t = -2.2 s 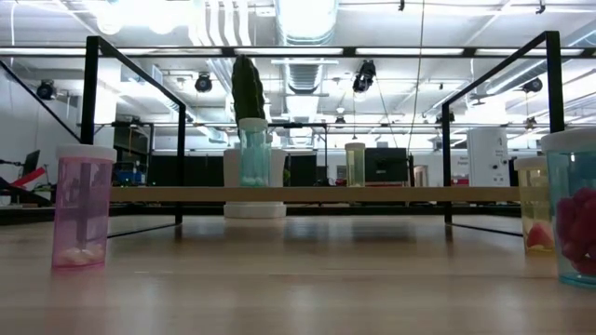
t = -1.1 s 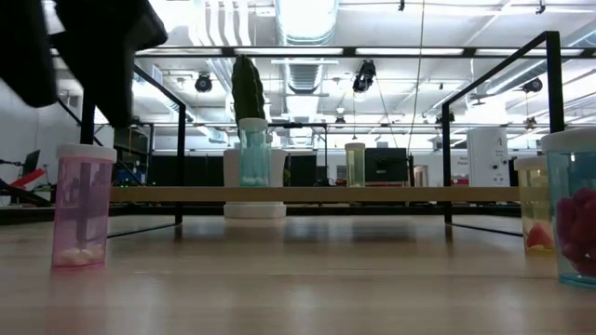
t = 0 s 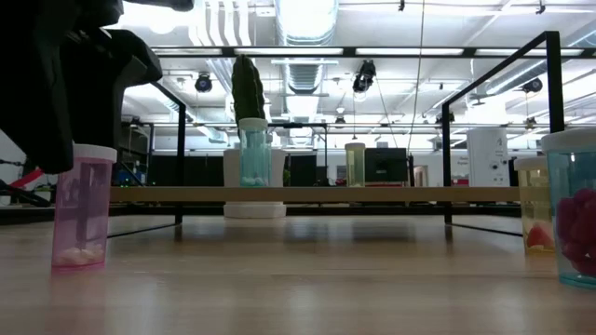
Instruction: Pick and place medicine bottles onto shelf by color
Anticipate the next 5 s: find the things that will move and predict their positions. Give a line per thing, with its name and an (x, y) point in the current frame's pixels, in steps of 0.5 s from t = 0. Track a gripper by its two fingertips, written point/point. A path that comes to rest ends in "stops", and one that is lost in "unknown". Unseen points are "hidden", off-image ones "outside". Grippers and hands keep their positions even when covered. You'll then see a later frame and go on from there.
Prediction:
small pink pill bottle: (83, 207) (100, 135) (172, 52) (224, 69) (221, 117) (217, 135) (214, 147) (212, 155) (211, 159) stops
robot's left gripper: (102, 159)/(60, 152) (89, 140)/(62, 131) outside (225, 58)/(227, 54) (220, 106)/(224, 106) (218, 115)/(226, 115) (210, 130)/(218, 131) (208, 138)/(216, 139) (207, 142)/(216, 143) stops

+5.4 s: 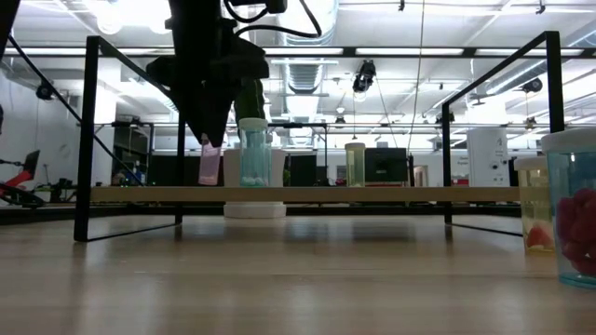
robot's left gripper: (205, 143)/(216, 145) (202, 140)/(219, 141) (217, 101)/(231, 90) outside outside outside outside outside outside outside outside

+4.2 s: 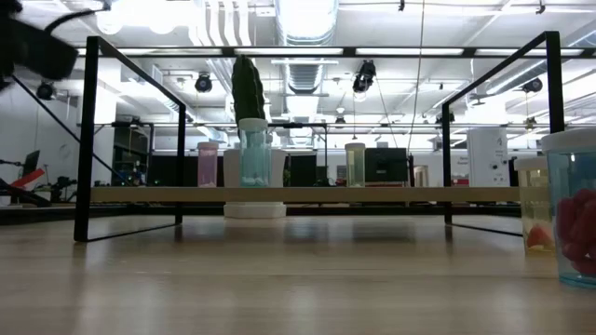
large pink pill bottle: hidden hidden hidden (189, 54) (189, 70) (190, 98) (194, 110) (207, 141) (206, 153) stops
robot's left gripper: outside outside outside (170, 22)/(174, 9) (197, 49)/(202, 41) (189, 80)/(193, 76) (192, 87)/(195, 84) (206, 119)/(210, 119) (202, 131)/(206, 131) (201, 132)/(208, 132) (200, 106)/(207, 100)

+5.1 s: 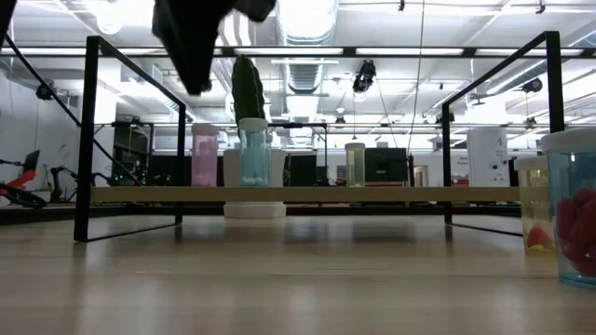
robot's left gripper: (195, 93)/(200, 83) (216, 99)/(216, 99) (205, 122)/(205, 122) (198, 128)/(198, 128) (205, 118)/(205, 118) (208, 99)/(208, 99) (210, 128)/(210, 128) (196, 150)/(196, 150) (189, 159)/(189, 159) (204, 151)/(204, 151) (197, 160)/(197, 160)

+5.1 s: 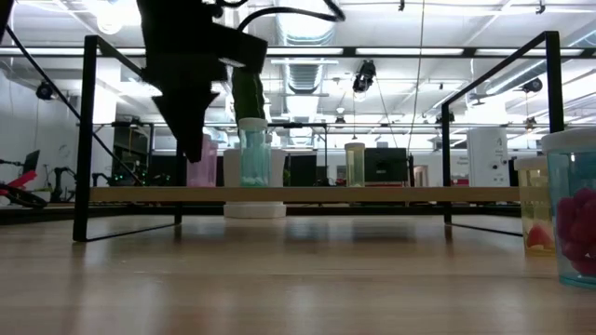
robot's left gripper: (195, 157)/(195, 157) (226, 92)/(226, 92) (224, 119)/(224, 119) (225, 136)/(225, 136) (222, 138)/(222, 138) (216, 140)/(216, 140) (261, 19)/(261, 19) outside outside outside outside
robot's right gripper: outside outside outside outside outside outside outside outside outside outside outside/(537, 126)

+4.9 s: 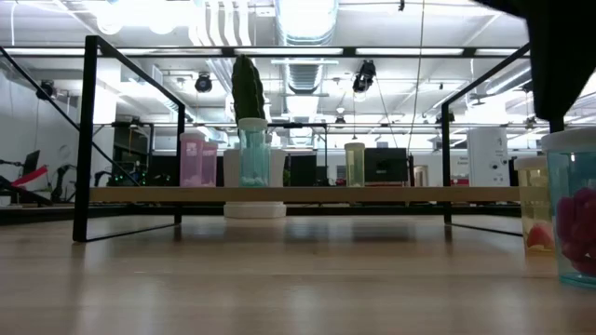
blue bottle with red pills: (589, 207) (589, 207) (590, 177) (396, 108) (318, 105) (299, 126) (305, 146) (309, 154) stops
robot's right gripper: outside/(548, 111) outside/(541, 140) outside/(557, 133) (378, 46)/(369, 55) (304, 80)/(302, 83) (307, 99)/(305, 100) (308, 121)/(306, 121) (312, 125)/(308, 124) (312, 94)/(308, 98) outside outside/(515, 27)

